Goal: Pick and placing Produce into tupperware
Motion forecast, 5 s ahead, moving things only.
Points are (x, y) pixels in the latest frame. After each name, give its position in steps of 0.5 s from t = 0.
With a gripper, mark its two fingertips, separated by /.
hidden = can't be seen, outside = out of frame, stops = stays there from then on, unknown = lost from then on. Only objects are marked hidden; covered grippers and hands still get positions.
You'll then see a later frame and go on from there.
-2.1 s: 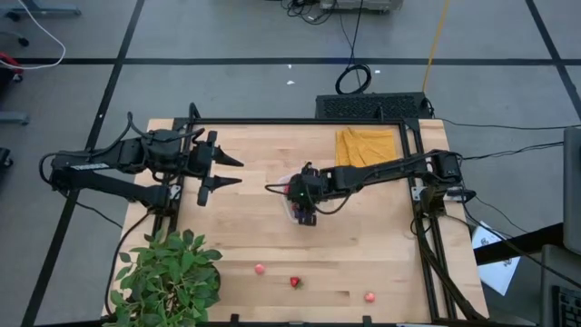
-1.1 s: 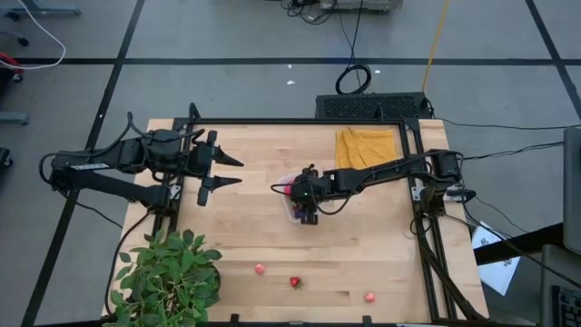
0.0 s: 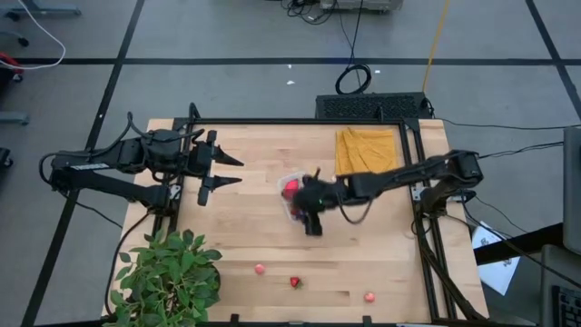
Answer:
red toy strawberry: (296, 282) (296, 282) (296, 282) (296, 282) (296, 282) (296, 282) (296, 282) (296, 282) (296, 282) (293, 268) (293, 217)
robot's right gripper: (292, 219)/(291, 206) (302, 271)/(297, 258) (302, 271)/(297, 259) (307, 283)/(298, 268) (304, 287)/(294, 269) (300, 292)/(290, 274) (298, 298)/(288, 281) (297, 294)/(289, 280) (295, 290)/(289, 280) (292, 275)/(287, 265) (290, 217)/(289, 205)

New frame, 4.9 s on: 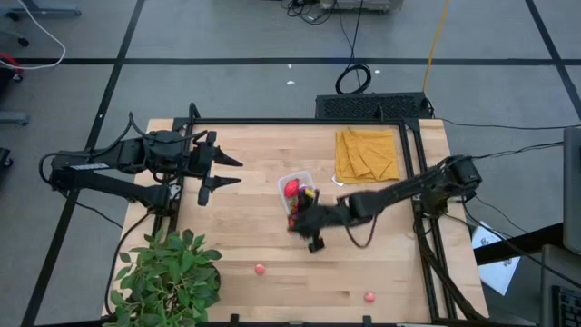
red toy strawberry: (292, 223) (295, 196) stops
robot's right gripper: (290, 228)/(288, 217) (294, 206)/(294, 196) (294, 202)/(294, 192) (294, 198)/(294, 187) (294, 200)/(294, 190) (293, 200)/(294, 189) (291, 203)/(290, 187) (283, 249)/(279, 231) (274, 274)/(268, 257) (268, 277)/(261, 261) (264, 274)/(256, 258)

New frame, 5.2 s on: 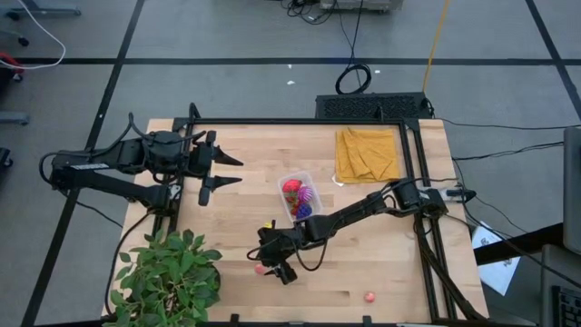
robot's right gripper: (264, 274)/(256, 259) (263, 276)/(255, 261) (263, 277)/(256, 262) (261, 276)/(255, 264) (260, 274)/(255, 265) (258, 269)/(254, 263) (263, 248)/(260, 241) (288, 203)/(287, 195) (297, 201)/(297, 194) stops

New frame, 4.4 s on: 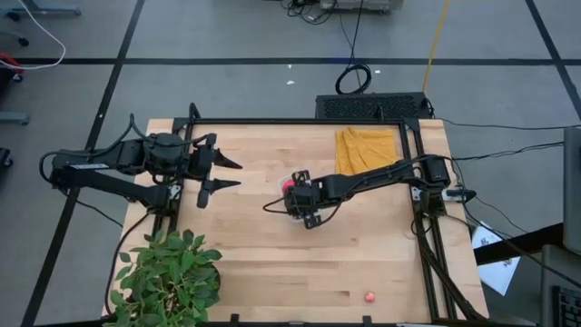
robot's right gripper: (297, 203)/(295, 196) (297, 203)/(295, 196) (297, 203)/(295, 196) (297, 204)/(295, 194) (296, 193)/(294, 181) (341, 251)/(340, 237) (360, 287)/(357, 276) (357, 284)/(354, 274) (355, 281)/(350, 270) (360, 282)/(356, 269) (364, 298)/(362, 283)

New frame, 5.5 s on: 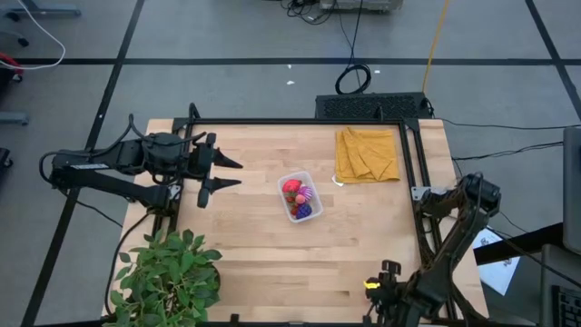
robot's left gripper: (242, 167)/(241, 181) (243, 168)/(242, 182) (243, 168)/(242, 182) (243, 168)/(242, 182) (248, 170)/(247, 184) (249, 166)/(249, 180) (249, 166)/(249, 180) (249, 166)/(249, 180) (249, 165)/(249, 179) (234, 145)/(235, 160) (228, 143)/(229, 158)
robot's right gripper: (374, 306)/(375, 291) (374, 306)/(376, 292) (373, 305)/(374, 292) (369, 303)/(370, 290) (368, 305)/(369, 292) (366, 311)/(366, 297) (368, 304)/(369, 291) (368, 300)/(369, 291) (368, 297)/(368, 291) (365, 290)/(365, 284) (351, 273)/(351, 267)

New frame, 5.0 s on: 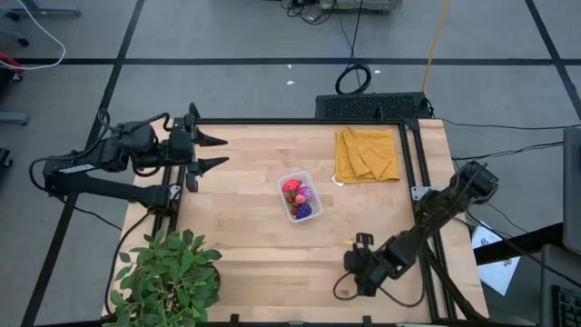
robot's left gripper: (228, 143)/(229, 158) (228, 142)/(229, 157) (227, 141)/(229, 155) (227, 141)/(229, 155) (227, 141)/(229, 156) (227, 143)/(229, 157) (227, 143)/(229, 157) (227, 143)/(229, 157) (227, 143)/(229, 157) (222, 140)/(224, 154) (180, 136)/(182, 150)
robot's right gripper: (351, 273)/(351, 267) (315, 230)/(314, 223) (302, 206)/(303, 199) (307, 210)/(307, 203) (307, 210)/(308, 203) (306, 209)/(306, 203) (307, 210)/(307, 203) (308, 210)/(308, 203) (308, 211)/(308, 202) (303, 206)/(302, 195) (327, 198)/(327, 185)

